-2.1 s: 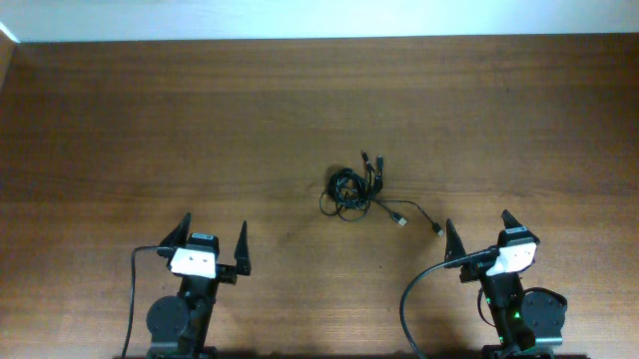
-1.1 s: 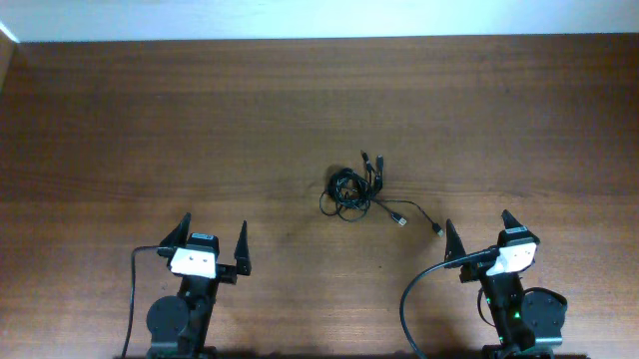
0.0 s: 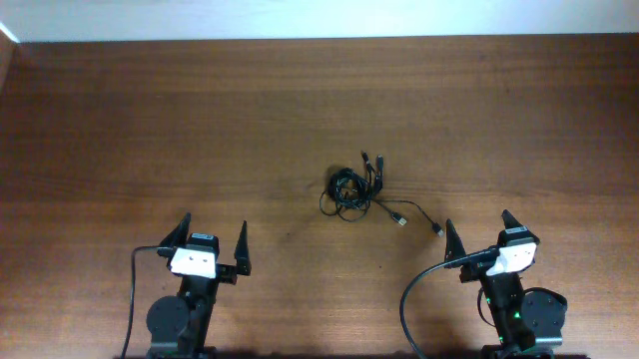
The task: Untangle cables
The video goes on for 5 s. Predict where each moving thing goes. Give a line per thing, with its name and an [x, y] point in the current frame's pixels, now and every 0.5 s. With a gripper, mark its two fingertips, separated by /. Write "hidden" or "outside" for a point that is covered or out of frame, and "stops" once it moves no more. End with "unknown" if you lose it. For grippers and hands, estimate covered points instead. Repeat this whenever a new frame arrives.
tangled black USB cable bundle: [357, 190] [357, 190] [357, 190] [357, 190] [357, 190] [357, 190] [357, 191] [357, 193] [345, 154] [354, 150] [352, 145]
robot's left gripper: [190, 216]/[243, 223] [190, 216]/[243, 223] [190, 216]/[243, 223] [191, 215]/[244, 223] [205, 185]/[257, 202] [239, 156]/[278, 159] [324, 161]/[347, 167] [339, 176]/[345, 178] [331, 125]/[331, 125] [338, 125]/[338, 125] [342, 122]/[342, 122]
robot's right gripper: [450, 222]/[502, 213] [450, 222]/[502, 213] [450, 222]/[502, 213] [436, 230]/[485, 213] [437, 224]/[483, 207] [423, 182]/[463, 185] [420, 175]/[459, 181] [420, 175]/[459, 181] [396, 150]/[429, 158] [379, 149]/[397, 157] [385, 165]/[385, 166]

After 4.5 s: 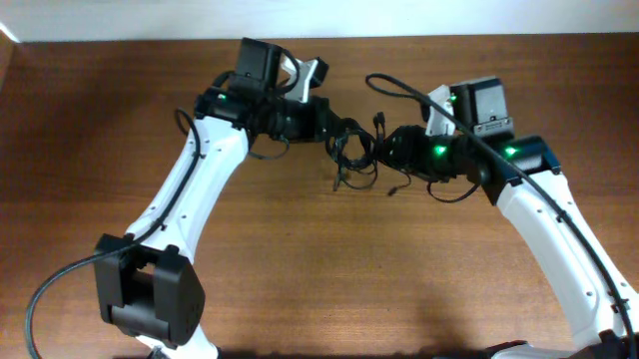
tangled black USB cable bundle: [355, 151] [350, 144] [333, 146] [332, 165] [339, 164] [344, 146] [343, 128] [359, 148] [378, 173] [397, 199] [405, 207]
robot's left gripper: [342, 127]/[342, 127] [340, 122]/[340, 122] [285, 107]/[285, 107] [325, 129]/[325, 129] [337, 133]/[337, 133] [337, 120]/[337, 120] [341, 102]/[341, 102] [326, 64]/[326, 64] [239, 67]/[239, 67] [361, 152]/[361, 152] [388, 185]/[388, 185]
robot's right gripper: [375, 151]/[394, 158] [388, 163]/[388, 163] [431, 169]/[434, 170] [353, 153]/[368, 161] [343, 159]/[359, 167] [373, 125]/[387, 134] [335, 108]/[347, 117] [365, 128]/[365, 128] [410, 180]/[411, 180] [450, 150]/[478, 167] [450, 151]/[480, 169]

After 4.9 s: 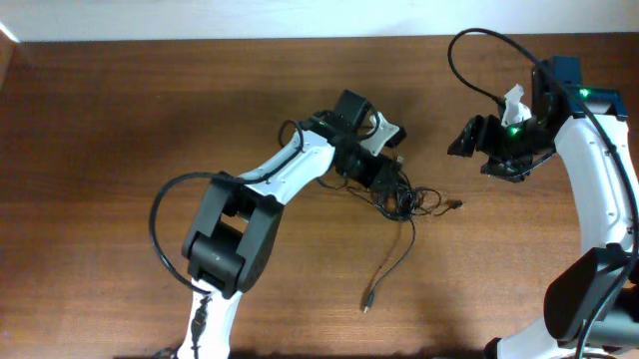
tangled black USB cable bundle: [401, 204] [413, 214] [424, 226] [422, 226] [413, 179] [416, 182] [379, 140] [416, 140] [436, 145] [444, 149] [441, 154]
robot's left gripper: [394, 181]/[394, 181] [394, 199]/[395, 199] [419, 198]/[429, 204] [395, 197]/[404, 197] [419, 133]/[422, 134] [397, 154]/[414, 165] [365, 124]/[365, 124] [403, 122]/[403, 122] [355, 107]/[360, 108] [420, 145]/[429, 164] [427, 159]/[428, 161]
robot's right gripper: [450, 151]/[480, 168] [450, 152]/[480, 169] [449, 170]/[480, 185] [420, 211]/[436, 219] [418, 168]/[418, 168] [418, 167]/[418, 167] [490, 169]/[492, 170] [434, 125]/[450, 134] [458, 136]/[459, 136] [456, 144]/[457, 145] [449, 149]/[449, 150]

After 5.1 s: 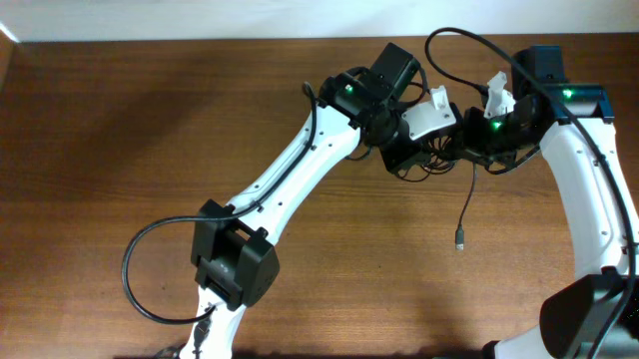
tangled black USB cable bundle: [439, 156] [379, 120] [389, 136] [378, 160] [366, 183] [348, 188] [347, 185] [351, 176] [369, 149] [370, 137] [375, 129]
robot's left gripper: [428, 160]/[428, 160] [370, 127]/[370, 127] [398, 131]/[398, 131] [338, 114]/[338, 114] [305, 112]/[305, 112] [313, 136]/[336, 145] [344, 173]/[348, 177] [337, 176]/[337, 176] [365, 133]/[365, 133] [374, 112]/[374, 112] [370, 98]/[370, 98]
robot's right gripper: [449, 150]/[449, 150] [422, 149]/[449, 161] [398, 125]/[409, 130] [453, 139]/[453, 139] [477, 142]/[481, 145] [458, 142]/[468, 147] [457, 144]/[470, 150] [457, 146]/[471, 153] [405, 92]/[417, 98] [387, 122]/[394, 124] [372, 108]/[378, 105]

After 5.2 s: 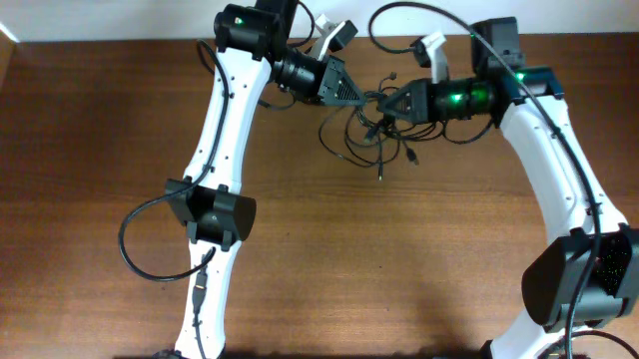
tangled black USB cable bundle: [377, 127] [290, 119] [314, 107] [330, 103] [313, 130] [313, 162] [323, 176] [332, 190] [339, 185] [353, 171] [370, 147]
robot's left gripper: [364, 100]/[364, 100] [303, 99]/[303, 99] [349, 79]/[349, 79] [350, 73]/[350, 73] [268, 103]/[268, 103] [356, 157]/[393, 172] [237, 94]/[270, 89] [307, 160]/[327, 159] [343, 160]/[343, 160] [342, 140]/[343, 140] [327, 131]/[327, 131]
robot's right gripper: [384, 105]/[384, 104] [436, 102]/[442, 106] [368, 119]/[386, 121] [352, 97]/[353, 97] [470, 103]/[470, 103] [502, 107]/[506, 109] [379, 156]/[402, 158] [417, 142]/[443, 149] [376, 131]/[400, 135] [353, 161]/[371, 161] [357, 142]/[357, 142]

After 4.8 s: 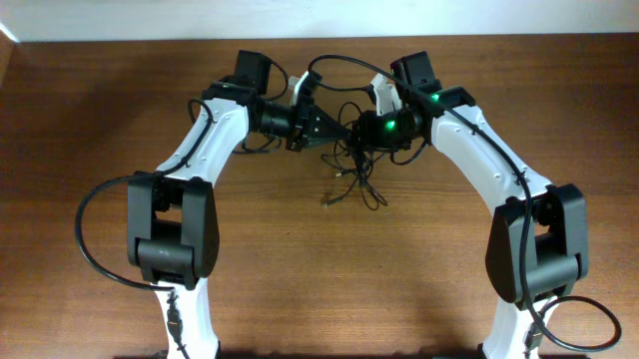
tangled black USB cable bundle: [356, 161] [391, 126] [386, 188] [391, 185] [391, 159] [379, 155] [382, 139] [398, 148] [415, 166] [431, 183] [383, 195]
robot's left gripper: [346, 134]/[346, 134] [303, 136]/[303, 136] [262, 175]/[293, 173] [380, 163]/[402, 184] [386, 174]/[386, 174] [409, 142]/[409, 142] [398, 122]/[398, 122] [370, 127]/[370, 127] [306, 145]/[306, 145] [328, 119]/[331, 120] [309, 110]/[313, 111]
robot's right gripper: [349, 141]/[361, 142] [419, 99]/[419, 99] [466, 166]/[472, 168] [479, 145]/[525, 166] [470, 141]/[512, 162] [416, 136]/[441, 146] [390, 113]/[405, 128] [427, 129]/[435, 135] [480, 155]/[486, 160] [496, 142]/[533, 160] [417, 153]/[472, 150]

